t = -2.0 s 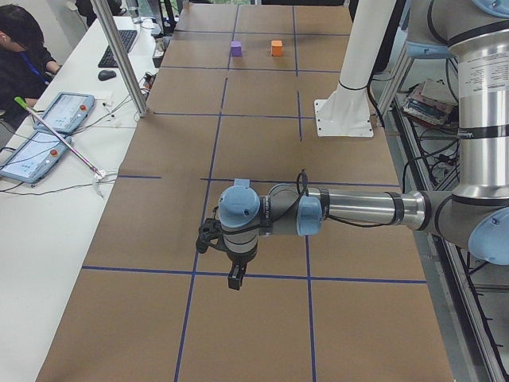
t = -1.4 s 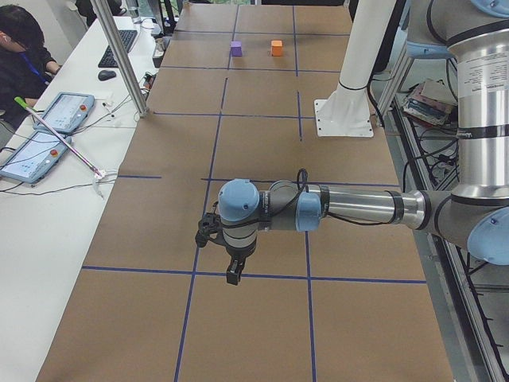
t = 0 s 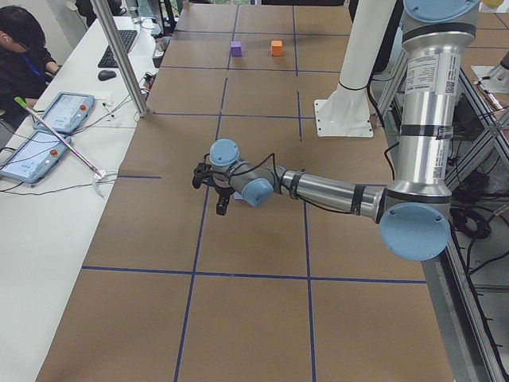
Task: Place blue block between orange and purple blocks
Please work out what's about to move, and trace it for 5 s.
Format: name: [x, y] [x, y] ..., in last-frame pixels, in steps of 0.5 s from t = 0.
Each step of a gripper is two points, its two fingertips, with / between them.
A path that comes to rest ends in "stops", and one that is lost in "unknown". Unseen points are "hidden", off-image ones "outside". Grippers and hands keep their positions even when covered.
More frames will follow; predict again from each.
light blue block: [242, 189] [242, 189] [240, 184] [238, 176] [235, 168] [240, 139] [246, 112] [248, 113] stops
robot's left gripper: [223, 213]/[229, 192] [234, 200]/[236, 180] [242, 197]/[243, 179] [244, 199]/[245, 182] [240, 183]/[241, 172] [238, 141]/[239, 132] [251, 116]/[251, 109] [253, 118]/[253, 109] [243, 110]/[244, 97] [232, 118]/[236, 106] [215, 158]/[224, 142]
robot's right gripper: [268, 2]/outside [268, 2]/outside [268, 2]/outside [268, 2]/outside [268, 2]/outside [268, 2]/outside [268, 2]/outside [268, 2]/outside [267, 3]/outside [262, 4]/outside [253, 13]/[252, 8]

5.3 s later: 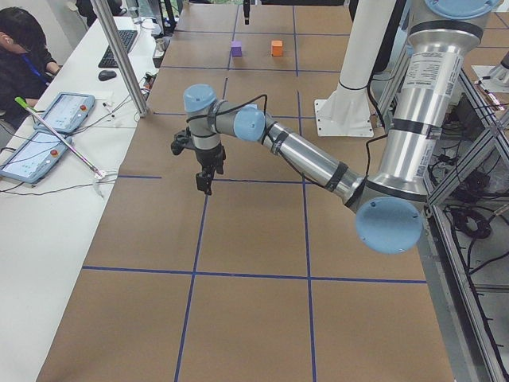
light blue block: [251, 113] [251, 113] [251, 113] [251, 113] [251, 113] [250, 110] [247, 88] [245, 67] [251, 48] stops
robot's left gripper: [209, 194]/[220, 175] [223, 244]/[232, 219] [229, 246]/[237, 219] stops
robot's right gripper: [248, 25]/[248, 20] [250, 60]/[251, 52] [249, 92]/[251, 82] [248, 109]/[250, 98] [250, 116]/[252, 105] [250, 118]/[250, 110] [244, 105]/[245, 98] [245, 70]/[245, 64] [253, 50]/[251, 45] [256, 51]/[255, 46] [256, 53]/[256, 46]

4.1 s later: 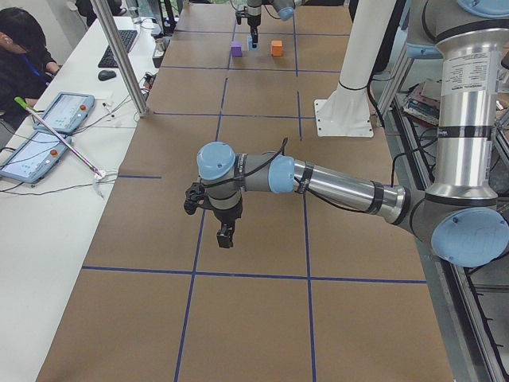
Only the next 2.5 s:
robot's left gripper: [230, 245]/[237, 219] [230, 245]/[237, 219] [230, 244]/[237, 218] [229, 244]/[237, 218] [230, 245]/[238, 219] [236, 253]/[243, 227]
robot's right gripper: [255, 49]/[254, 44] [256, 52]/[256, 47] [256, 52]/[256, 44] [255, 34]/[254, 26] [262, 6]/outside [265, 2]/outside

